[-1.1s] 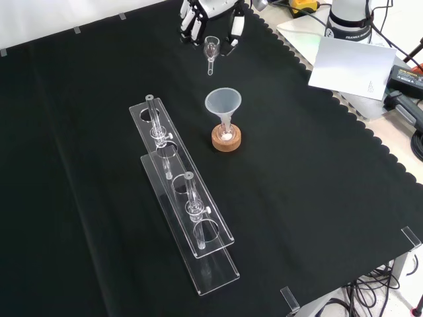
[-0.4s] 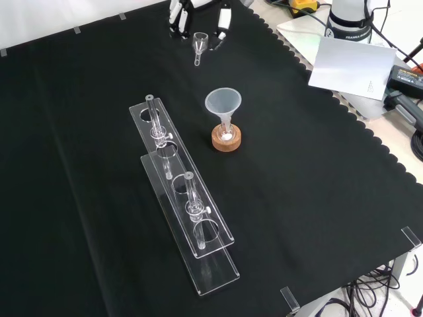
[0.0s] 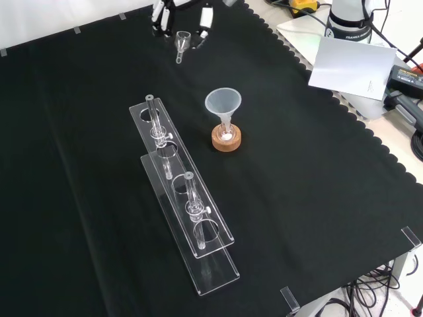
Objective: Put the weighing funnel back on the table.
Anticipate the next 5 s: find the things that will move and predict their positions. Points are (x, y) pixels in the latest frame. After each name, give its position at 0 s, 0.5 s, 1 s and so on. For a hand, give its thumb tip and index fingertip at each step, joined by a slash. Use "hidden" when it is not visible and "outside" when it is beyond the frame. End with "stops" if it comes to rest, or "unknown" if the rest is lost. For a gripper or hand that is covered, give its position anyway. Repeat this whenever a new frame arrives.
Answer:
glass weighing funnel: (182, 45) (165, 55) (152, 73) (147, 91) (148, 104) (148, 112) (145, 118) (145, 120) stops
five-fingered robot hand: (193, 48)/(169, 42) (176, 57)/(151, 51) (163, 75)/(138, 69) (159, 92)/(134, 88) (160, 105)/(135, 103) (160, 111)/(134, 110) (157, 116)/(131, 117) (156, 118)/(131, 120) (158, 119)/(132, 121) (159, 118)/(131, 122) (162, 116)/(127, 121)

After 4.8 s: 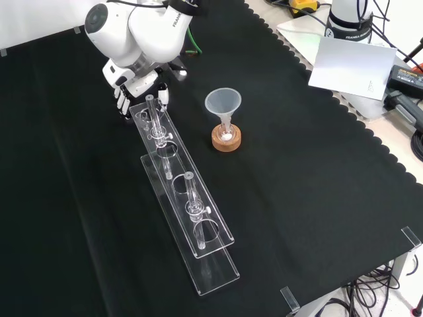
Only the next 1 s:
five-fingered robot hand: (161, 117)/(128, 122) (165, 114)/(125, 118) (167, 102)/(124, 104)

